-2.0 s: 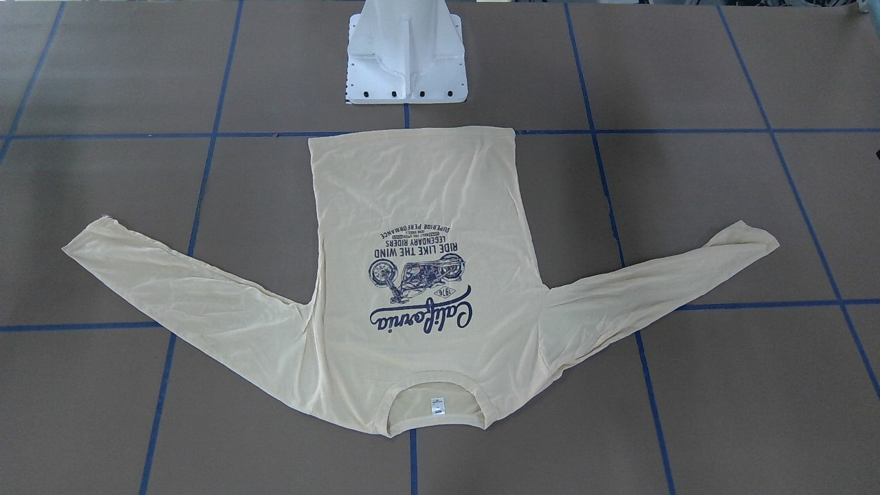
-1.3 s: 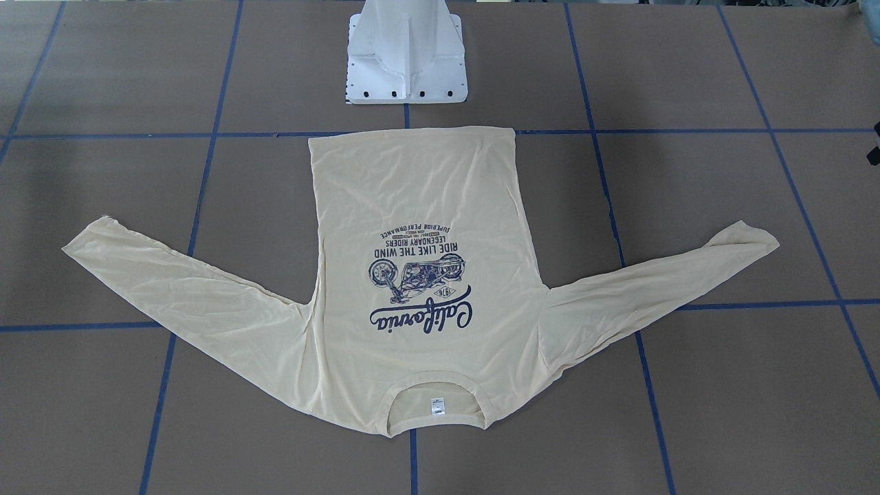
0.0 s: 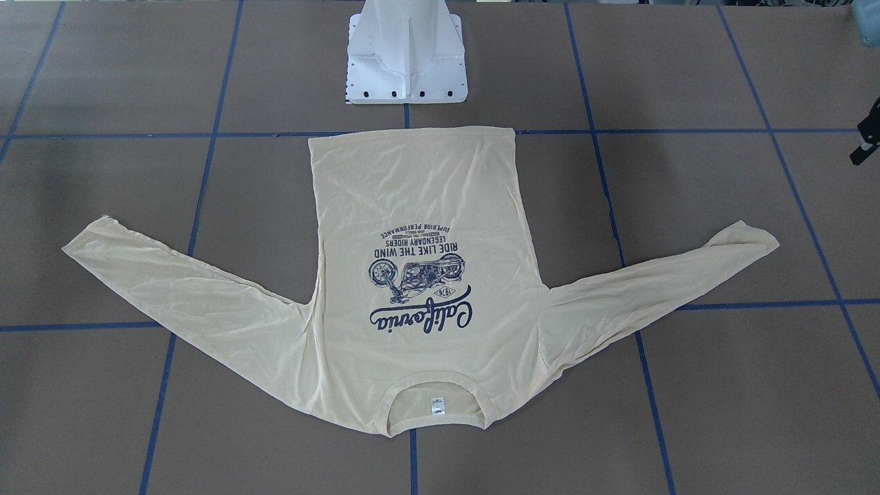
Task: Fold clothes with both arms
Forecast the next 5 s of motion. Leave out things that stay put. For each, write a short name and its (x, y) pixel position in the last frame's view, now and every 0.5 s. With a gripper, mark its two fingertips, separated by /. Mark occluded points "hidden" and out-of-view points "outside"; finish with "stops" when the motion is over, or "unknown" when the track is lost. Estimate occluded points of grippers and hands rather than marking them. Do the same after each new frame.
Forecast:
robot's right gripper: outside (42, 248)/outside (71, 254)/(26, 252) (83, 251)/(40, 249) (83, 250)/(46, 248) (83, 249)/(50, 247) (74, 249)/(67, 248) (77, 239)/(77, 239) (118, 238)/(117, 238) (221, 269)/(220, 268) (308, 275)/(308, 275)

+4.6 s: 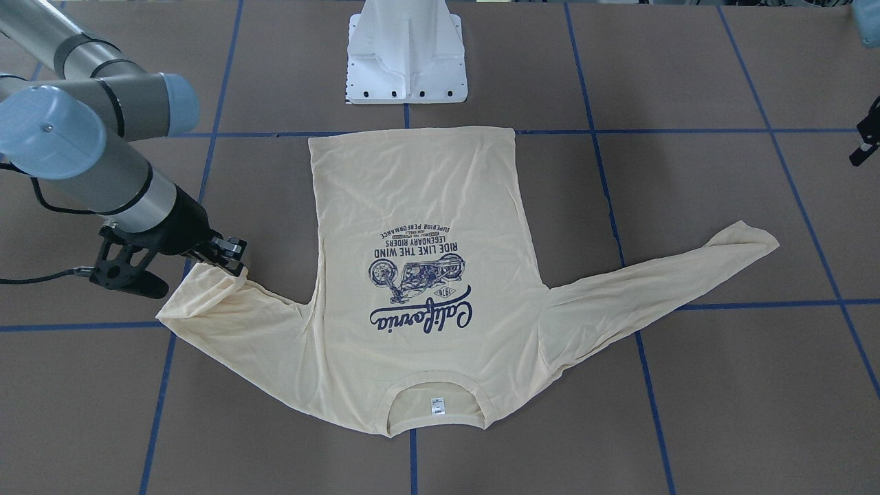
cream long-sleeve printed shirt: (425, 289) (430, 288) (436, 288) (439, 286) stops
robot's left gripper: outside/(856, 164) outside/(856, 164) outside/(856, 164) outside/(856, 165) outside/(856, 168) outside/(857, 173) outside/(852, 171) outside/(851, 174) outside/(828, 183) (856, 230)/(808, 214) (821, 246)/(781, 232)
robot's right gripper: (240, 271)/(239, 271) (322, 276)/(321, 276) (406, 264)/(406, 264) (481, 218)/(480, 218) (512, 185)/(512, 185) (520, 169)/(519, 169) (532, 161)/(516, 166) (554, 151)/(501, 167) (455, 181)/(404, 191) (337, 224)/(286, 224) (277, 238)/(227, 235)

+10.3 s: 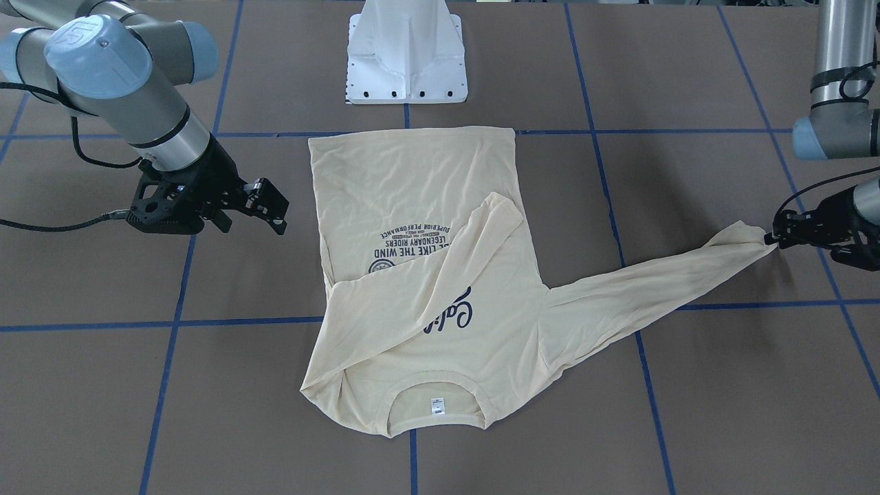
robot's left gripper: (780, 245)/(765, 241) (773, 243)/(771, 243) (761, 240)/(761, 240) (731, 229)/(730, 229) (611, 220)/(610, 220) (490, 197)/(490, 197) (413, 191)/(412, 191) (391, 199)/(390, 199) (361, 186)/(360, 186) (352, 199)/(337, 195) (401, 193)/(351, 177)
robot's right gripper: (282, 231)/(232, 229) (282, 231)/(231, 229) (280, 232)/(230, 230) (258, 242)/(207, 238) (196, 265)/(145, 258) (141, 284)/(88, 276) (134, 286)/(81, 278) (134, 286)/(81, 278) (135, 286)/(81, 278) (142, 285)/(88, 277) (209, 267)/(162, 254)

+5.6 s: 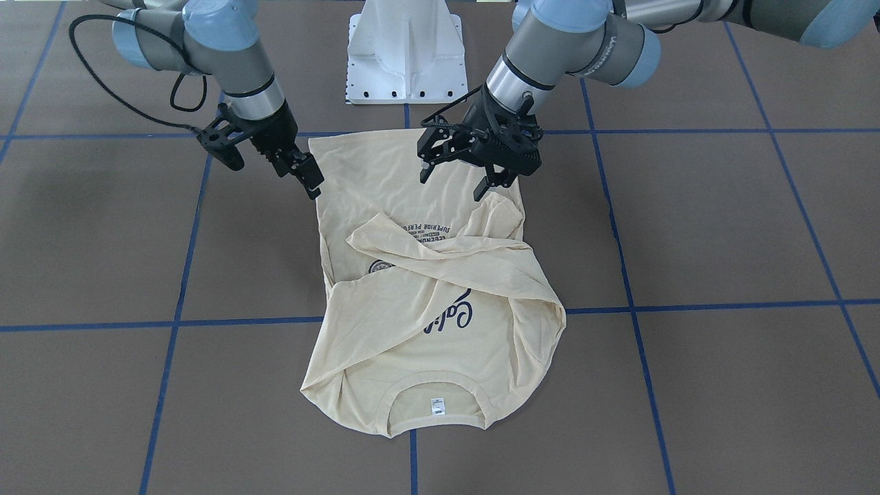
cream long-sleeve printed shirt: (428, 285) (428, 285) (428, 285) (428, 285) (428, 285) (428, 285) (428, 285) (423, 277) (418, 269) stops
robot's left gripper: (472, 198)/(423, 180) (481, 200)/(432, 184) (481, 201)/(432, 185) (481, 201)/(432, 186) (481, 201)/(432, 185) (482, 201)/(433, 185) (484, 201)/(435, 186) (506, 181)/(460, 171) (497, 133)/(461, 137) (498, 115)/(461, 115) (517, 121)/(482, 124)
robot's right gripper: (313, 199)/(283, 178) (328, 161)/(312, 144) (321, 157)/(307, 141) (317, 154)/(303, 138) (319, 151)/(305, 136) (318, 150)/(306, 136) (312, 142)/(312, 142) (304, 125)/(304, 125) (304, 109)/(304, 109) stops

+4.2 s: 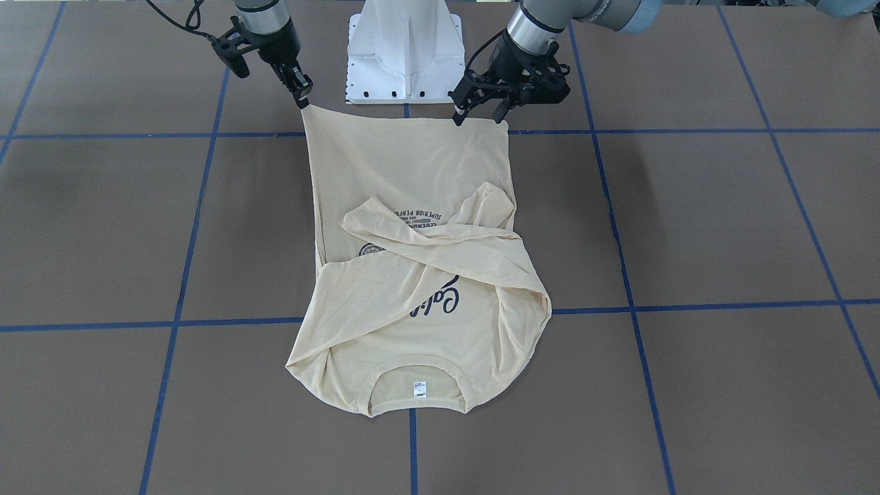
cream long-sleeve printed shirt: (417, 267) (417, 267) (417, 267) (417, 267) (417, 267) (417, 267) (416, 262) (415, 254) (414, 246) (417, 273) (418, 285)
robot's left gripper: (494, 122)/(457, 124) (505, 116)/(469, 117) (519, 124)/(485, 130) (516, 124)/(487, 131) (508, 123)/(489, 128) (507, 124)/(491, 128) (499, 124)/(498, 124) (504, 100)/(503, 100) (499, 77)/(498, 78) (512, 164)/(512, 164) (542, 232)/(541, 232)
robot's right gripper: (304, 107)/(304, 107) (303, 107)/(303, 107) (302, 108)/(302, 108) (301, 108)/(301, 108) (301, 109)/(301, 109) (301, 109)/(301, 109) (301, 108)/(301, 108) (298, 95)/(298, 95) (294, 92)/(294, 92) (287, 177)/(287, 177) (274, 249)/(274, 249)

